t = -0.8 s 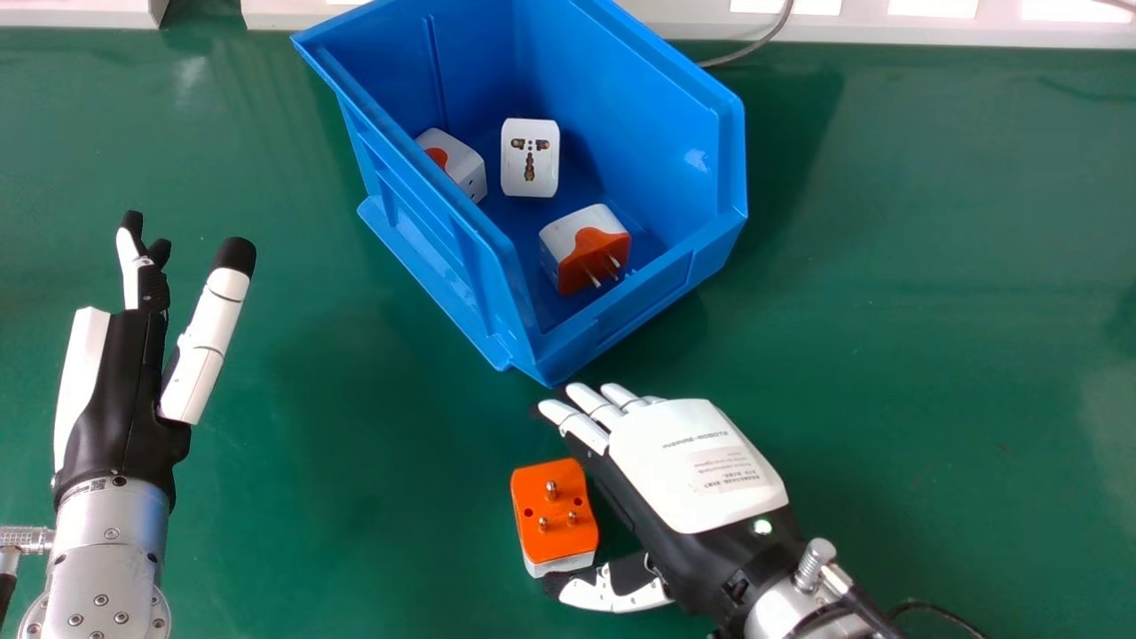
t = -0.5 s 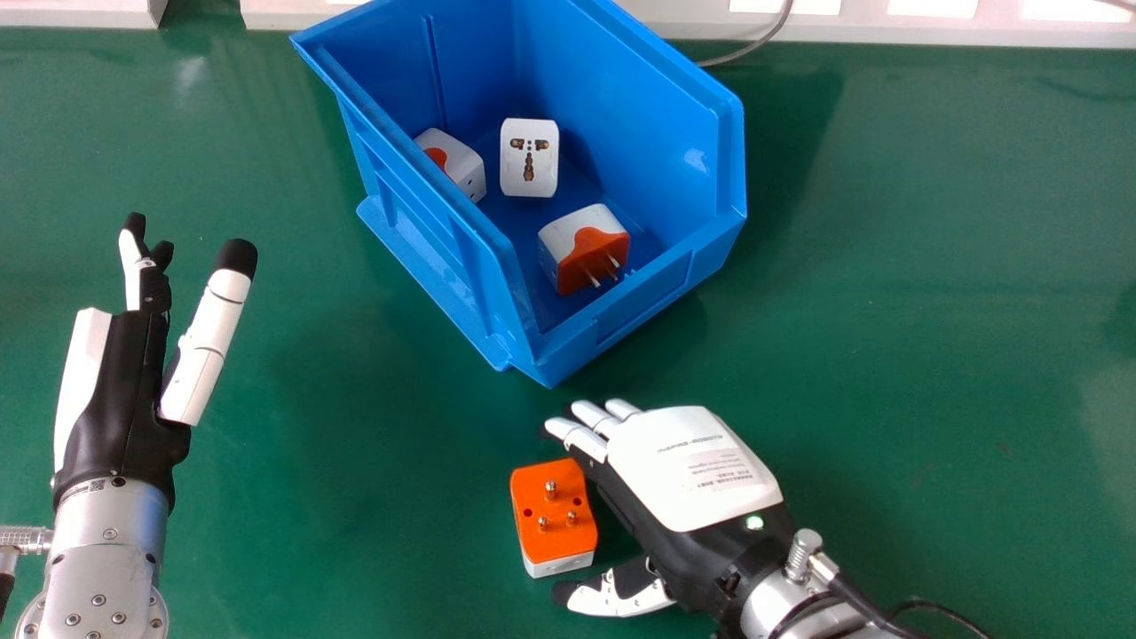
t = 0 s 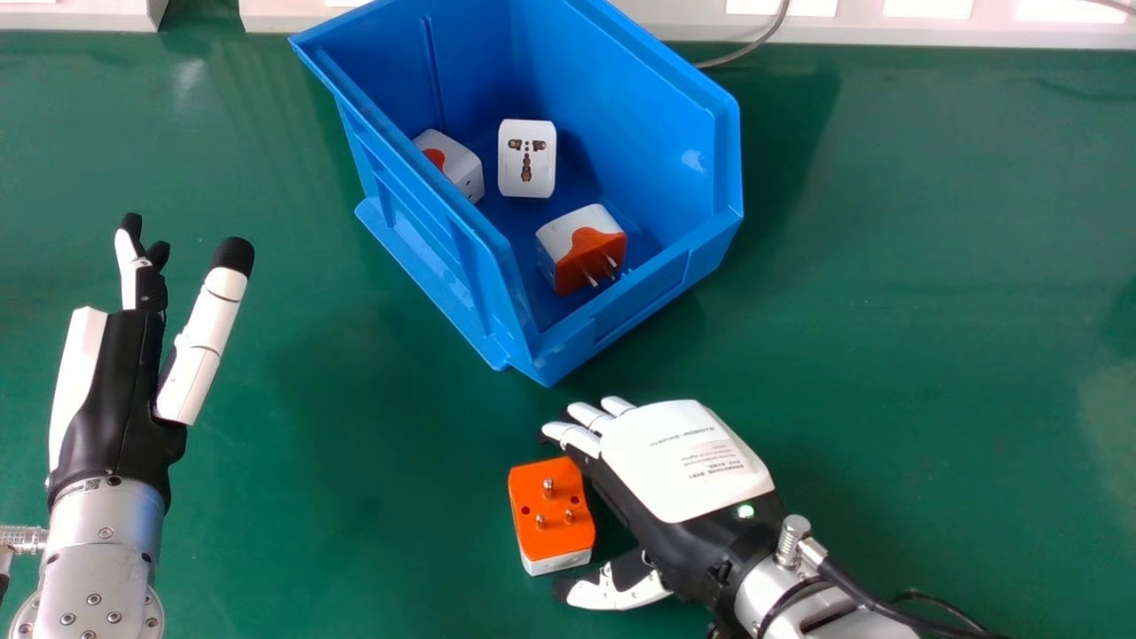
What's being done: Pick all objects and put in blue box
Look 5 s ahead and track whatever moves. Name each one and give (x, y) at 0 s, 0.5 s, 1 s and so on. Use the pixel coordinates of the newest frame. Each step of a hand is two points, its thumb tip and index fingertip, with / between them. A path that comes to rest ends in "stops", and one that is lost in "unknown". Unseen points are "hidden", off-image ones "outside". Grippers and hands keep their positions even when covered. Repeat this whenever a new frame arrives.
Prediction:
white and orange plug adapter: (552, 517) (552, 517) (555, 519) (559, 522) (690, 453) (717, 270) (665, 229) (613, 188) (561, 147) (545, 130) (530, 113)
white and orange plug adapter: (529, 158) (529, 158) (529, 158) (529, 158) (529, 158) (529, 158) (529, 154) (529, 151) (529, 147) (513, 178) (496, 209)
right robot hand: (561, 589)/(543, 437) (557, 582)/(540, 451) (564, 578)/(544, 451) (580, 582)/(554, 458) (701, 520)/(689, 390) (724, 339)/(715, 206) (677, 296)/(664, 167) (630, 253)/(612, 128) (582, 209)/(561, 89) (544, 191)/(547, 52) (505, 172)/(533, 15)

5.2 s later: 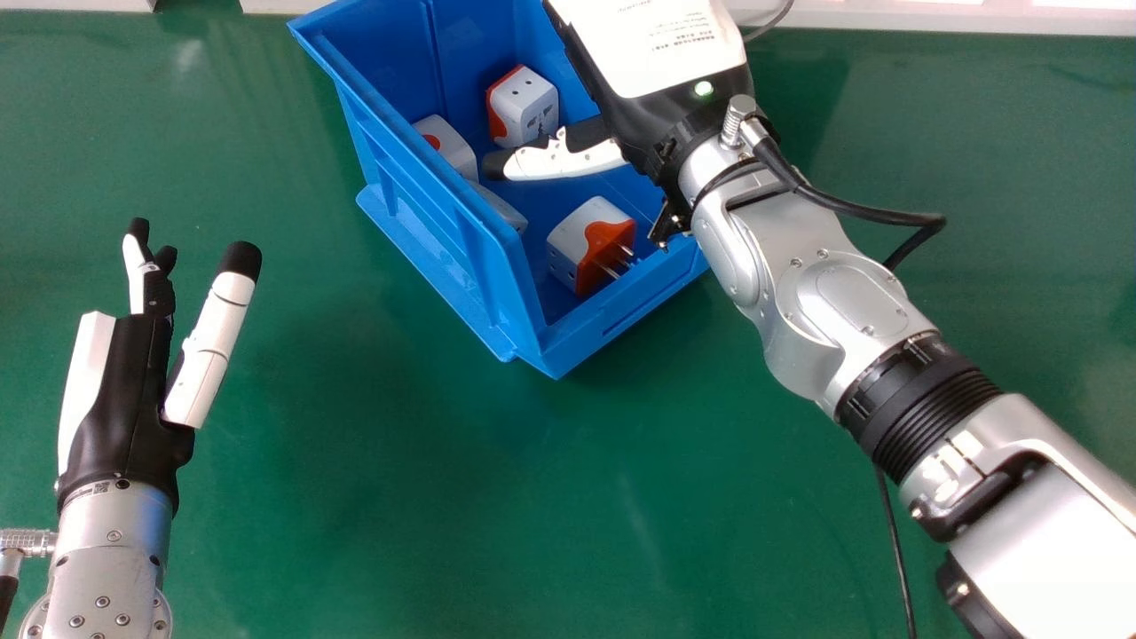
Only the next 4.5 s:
left robot hand: (245, 252)/(140, 225) (249, 247)/(142, 220) (245, 245)/(142, 222) (240, 251)/(136, 227) (235, 258)/(131, 232) (233, 273)/(134, 230) (231, 291)/(140, 227) (240, 291)/(152, 224) (254, 280)/(168, 221) (269, 269)/(184, 218)
right robot hand: (490, 165)/(527, 0) (518, 192)/(559, 0) (588, 298)/(664, 114) (743, 279)/(787, 162) (899, 259)/(909, 210) (933, 256)/(932, 221) (936, 256)/(929, 223) (939, 257)/(935, 223) (943, 258)/(946, 223) (946, 260)/(958, 222)

